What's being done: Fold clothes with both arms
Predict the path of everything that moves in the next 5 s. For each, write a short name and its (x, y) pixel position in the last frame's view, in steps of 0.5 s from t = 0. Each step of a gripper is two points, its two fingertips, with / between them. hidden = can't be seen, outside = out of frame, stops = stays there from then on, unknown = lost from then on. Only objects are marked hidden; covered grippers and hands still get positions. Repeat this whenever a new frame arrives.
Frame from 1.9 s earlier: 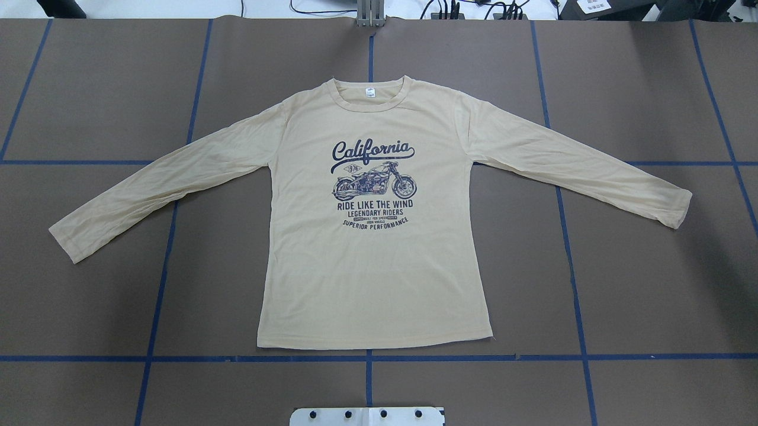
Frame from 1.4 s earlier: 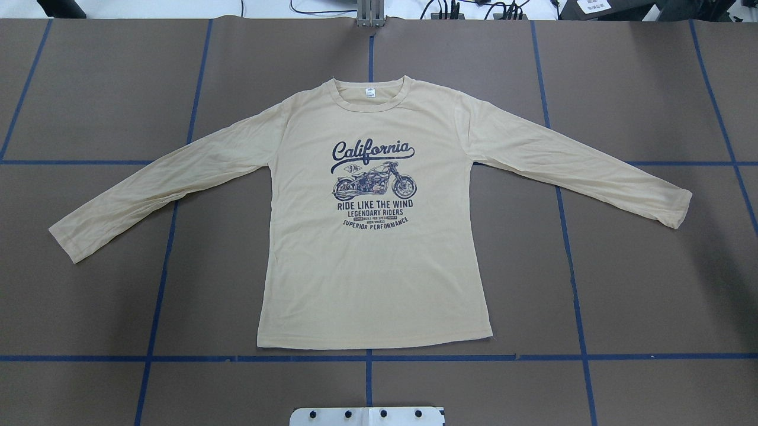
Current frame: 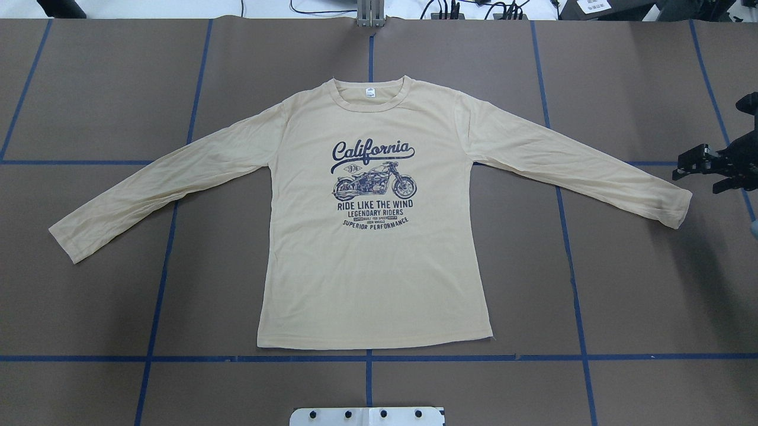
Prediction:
cream long-sleeve shirt: (372, 207) (372, 207) (372, 207) (372, 207) (372, 207) (372, 207) (372, 207) (372, 207) (370, 207) (364, 206) (354, 207)
robot's right gripper: (674, 177)/(712, 189) (664, 180)/(700, 191) (663, 183)/(696, 194) (668, 187)/(696, 196) (670, 190)/(695, 197) (675, 194)/(699, 202) (679, 196)/(693, 201) (680, 195)/(681, 195) (667, 180)/(668, 181) (571, 151)/(571, 151) (443, 116)/(443, 117)

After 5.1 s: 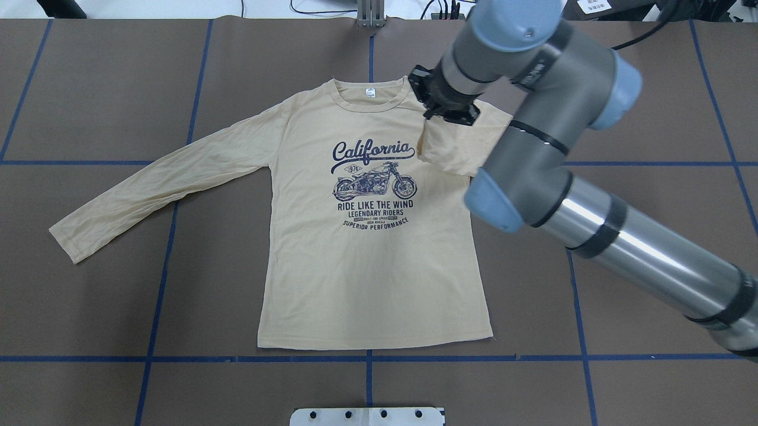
robot's left gripper: outside outside outside outside outside outside/(11, 208) (0, 219)/(36, 228) (35, 228)/(63, 235) (44, 230)/(66, 236) (49, 231)/(68, 236) (63, 232)/(63, 232)
robot's right gripper: (429, 114)/(429, 114) (317, 108)/(317, 108) (281, 111)/(281, 111) (271, 93)/(277, 99) (243, 67)/(273, 102) (249, 78)/(281, 117) (273, 94)/(304, 131) (279, 106)/(311, 141) (281, 114)/(312, 149) stops

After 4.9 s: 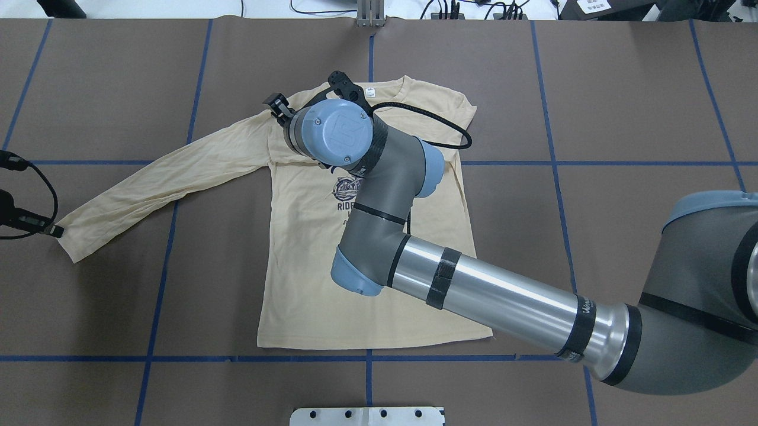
cream long-sleeve shirt: (347, 211) (350, 211) (359, 212) (368, 213) stops
robot's left gripper: (61, 233)/(62, 233) (98, 213)/(99, 213) (215, 162)/(216, 162) (356, 112)/(356, 112) (426, 78)/(426, 78) (444, 65)/(445, 65) (460, 65)/(461, 64) (459, 74)/(476, 51) (464, 87)/(487, 61) (400, 132)/(426, 113) (352, 153)/(378, 139)
robot's right gripper: (278, 115)/(310, 150) (326, 125)/(358, 157) (436, 134)/(469, 158) (516, 150)/(551, 168) (556, 174)/(590, 187) (562, 178)/(596, 191) (564, 179)/(597, 192) (563, 180)/(597, 193) (526, 199)/(556, 219) (484, 251)/(516, 276) (474, 288)/(503, 318)

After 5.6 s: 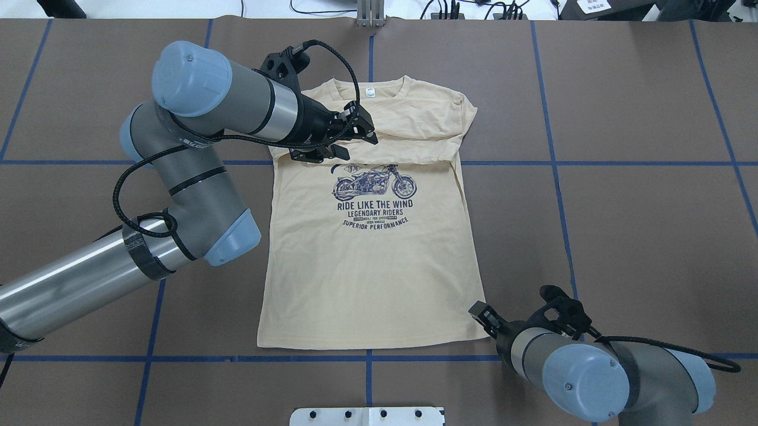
robot's left gripper: (350, 154)/(375, 140) (349, 155)/(375, 140) (348, 156)/(374, 141) (346, 158)/(373, 143) (342, 160)/(369, 144) (294, 229)/(322, 214) (255, 295)/(285, 283) (249, 331)/(279, 318) (256, 353)/(282, 339) stops
robot's right gripper: (477, 314)/(507, 344) (474, 321)/(503, 350) (475, 325)/(499, 350) (485, 336)/(485, 336) stops

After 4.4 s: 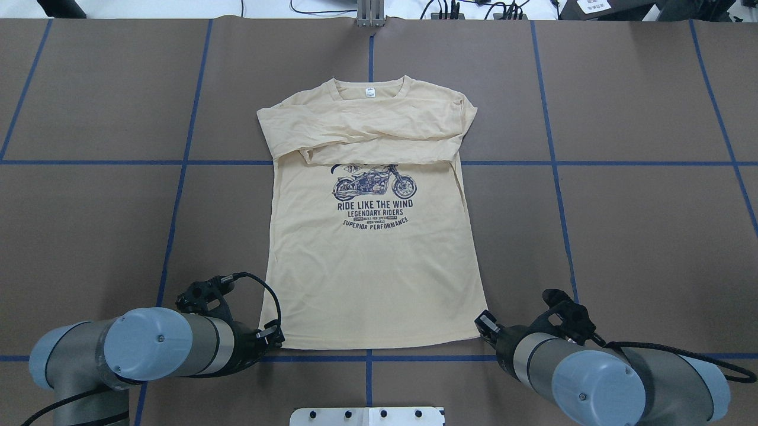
cream long-sleeve shirt: (371, 215) (371, 215) (371, 215) (371, 208) (371, 178) (369, 154) (367, 145) (367, 141) stops
robot's left gripper: (258, 353)/(280, 342) (258, 351)/(277, 341) (267, 345)/(268, 345) (263, 342)/(263, 342) (253, 238)/(253, 238) (260, 135)/(260, 135) (264, 98)/(264, 98) (272, 81)/(272, 81) (265, 83)/(265, 83) (269, 95)/(270, 94) (258, 100)/(277, 93)
robot's right gripper: (485, 333)/(485, 333) (486, 333)/(486, 333) (486, 333)/(486, 333) (487, 325)/(487, 325) (491, 231)/(491, 231) (475, 124)/(475, 124) (459, 90)/(459, 90) (461, 92)/(461, 92) (456, 99)/(456, 99) (453, 100)/(453, 100) (446, 89)/(453, 95)

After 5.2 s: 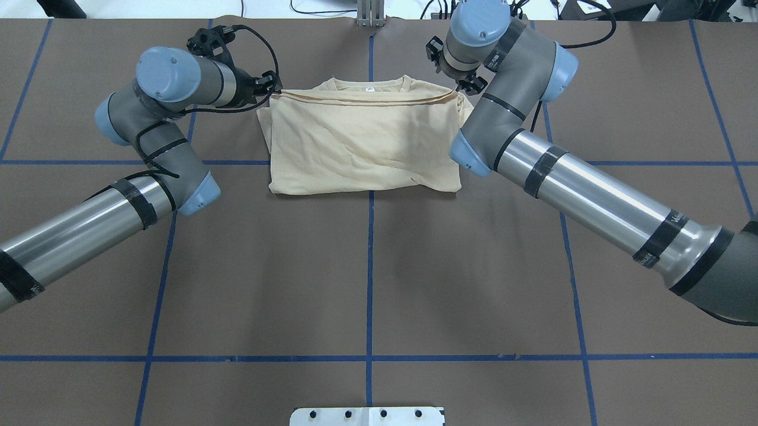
cream long-sleeve shirt: (366, 137) (366, 137) (366, 137) (366, 137) (366, 137) (368, 141) (389, 187) (410, 234) (417, 259) stops
robot's left gripper: (257, 100)/(279, 91) (247, 102)/(269, 93) (240, 104)/(262, 95) (238, 103)/(260, 95) (232, 107)/(255, 99) (231, 107)/(253, 99) (236, 106)/(258, 98) (259, 119)/(281, 110) (286, 154)/(309, 142) (285, 224)/(312, 212) (298, 249)/(325, 239)
robot's right gripper: (441, 72)/(458, 87) (441, 78)/(470, 109) (455, 144)/(483, 175) (449, 160)/(473, 189) (442, 173)/(461, 197) (450, 183)/(451, 185) (458, 193)/(459, 193) (454, 314)/(455, 315) (460, 395)/(485, 414) (466, 316)/(505, 353) (471, 266)/(507, 301)

